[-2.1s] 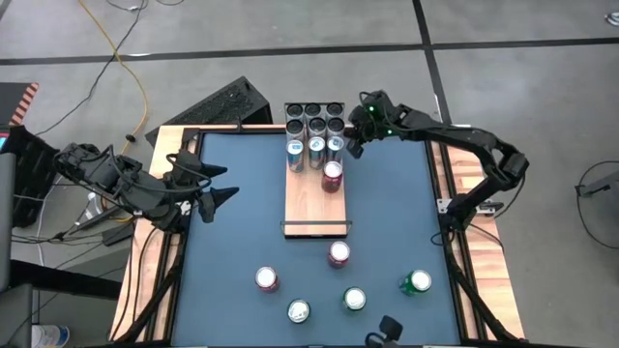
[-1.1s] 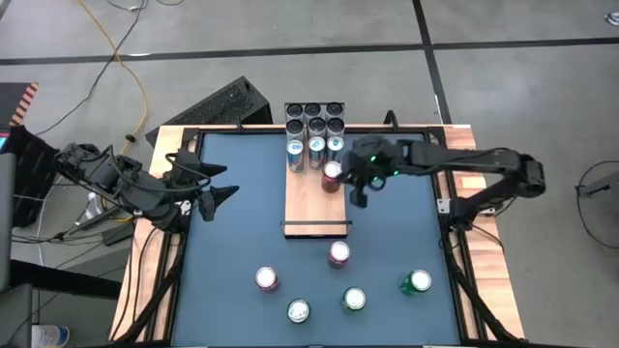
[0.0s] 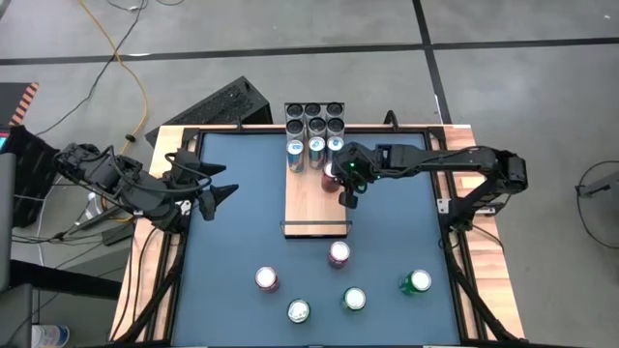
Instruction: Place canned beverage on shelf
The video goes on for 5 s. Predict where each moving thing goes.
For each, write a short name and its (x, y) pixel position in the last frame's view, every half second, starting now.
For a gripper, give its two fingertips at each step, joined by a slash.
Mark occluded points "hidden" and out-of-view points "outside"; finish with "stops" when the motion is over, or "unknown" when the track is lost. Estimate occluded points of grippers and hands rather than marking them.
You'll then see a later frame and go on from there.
robot's left gripper: (228, 167)/(239, 185) (228, 167)/(239, 185) (233, 172)/(243, 191) (246, 226)/(245, 252) (262, 248)/(259, 275) (271, 263)/(268, 289) (269, 271)/(264, 297) (261, 277)/(255, 303) (251, 288)/(245, 315) stops
robot's right gripper: (333, 181)/(333, 181) (333, 180)/(333, 180) (346, 189)/(346, 189) (371, 248)/(371, 240) (371, 280)/(370, 257) (379, 267)/(381, 244) (373, 264)/(376, 241) (351, 266)/(351, 243) (339, 261)/(339, 240) stops

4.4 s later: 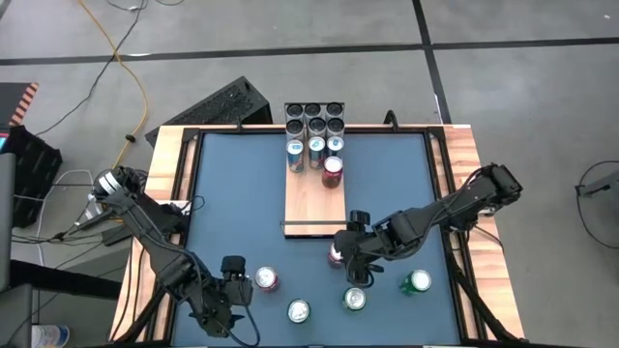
red soda can: (339, 254) hidden hidden hidden hidden (335, 250) (316, 179) (307, 168) stops
robot's right gripper: (339, 259)/(341, 239) (335, 259)/(337, 239) (335, 266)/(337, 240) (334, 265)/(337, 244) (337, 265)/(339, 248) (337, 259)/(335, 240) (321, 185)/(322, 164) (304, 166)/(305, 149) (307, 175)/(306, 159) stops

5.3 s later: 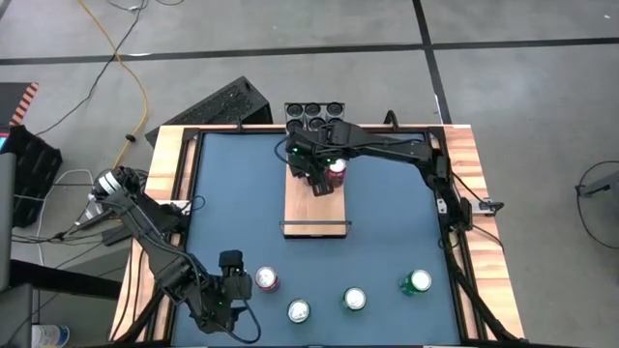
robot's right gripper: (308, 178)/(304, 163) (308, 181)/(305, 166) (309, 177)/(307, 163) (309, 179)/(307, 161) (311, 179)/(309, 161) (314, 179)/(311, 156) (309, 179)/(305, 157) (307, 177)/(306, 176) (307, 182)/(307, 182) (310, 178)/(310, 178) (312, 173)/(312, 173)

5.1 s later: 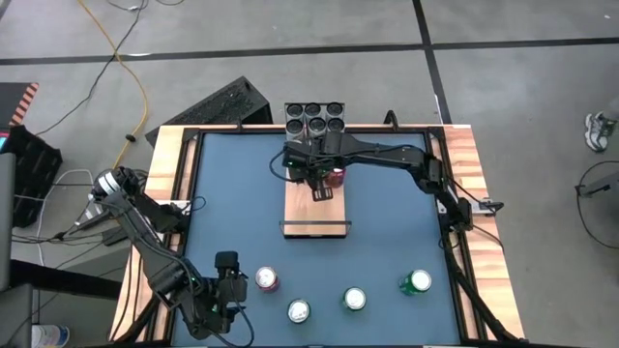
red soda can: (267, 279) (267, 279) (267, 279) hidden hidden hidden hidden (263, 232) (270, 215) (277, 198) (283, 188)
robot's left gripper: (248, 280)/(246, 307) (247, 281)/(246, 308) (237, 284)/(240, 310) (218, 293)/(222, 319) (218, 289)/(222, 314) (218, 284)/(223, 309) (219, 282)/(223, 308) (220, 280)/(224, 306) stops
robot's right gripper: (313, 173)/(313, 173) (301, 196)/(301, 196) (288, 257)/(279, 235) (267, 289)/(257, 265) (264, 291)/(256, 268) (269, 289)/(262, 268) (269, 285)/(264, 266) (264, 226)/(264, 204) (278, 197)/(283, 179) (281, 198)/(284, 180) (283, 205)/(283, 187)

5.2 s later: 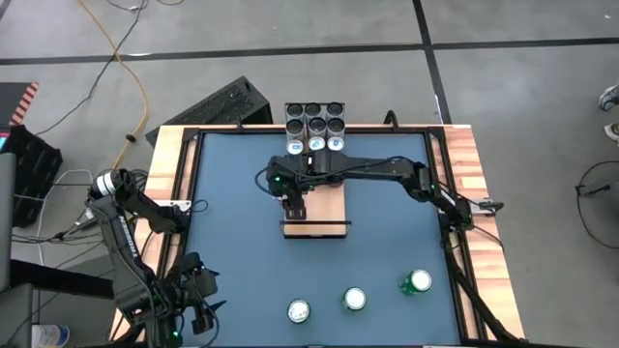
red soda can: (284, 187) (298, 190) (311, 187) (299, 194) (296, 194) (296, 194) (297, 194) (297, 194) (297, 194) hidden hidden
robot's right gripper: (284, 202)/(283, 185) (298, 198)/(296, 180) (312, 191)/(314, 172) (296, 199)/(297, 182) (293, 199)/(295, 182) (294, 200)/(295, 180) (289, 190)/(292, 165) (296, 194)/(295, 187) (297, 203)/(297, 203) (296, 195)/(296, 195) (294, 209)/(294, 209)

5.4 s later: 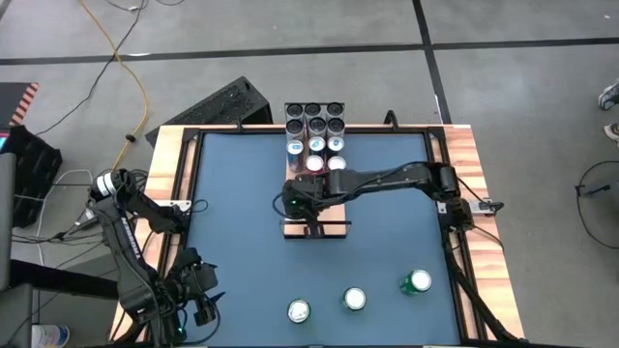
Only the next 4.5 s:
red soda can: hidden hidden hidden (296, 187) (296, 182) (295, 180) hidden (295, 175) (295, 173) hidden
robot's right gripper: (298, 211)/(298, 211) (299, 204)/(299, 204) (293, 202)/(293, 202) (298, 193)/(298, 193) (298, 186)/(298, 186) (294, 180)/(294, 180) (293, 190)/(293, 190) (294, 180)/(294, 180) (294, 180)/(294, 180) (308, 187)/(308, 187)

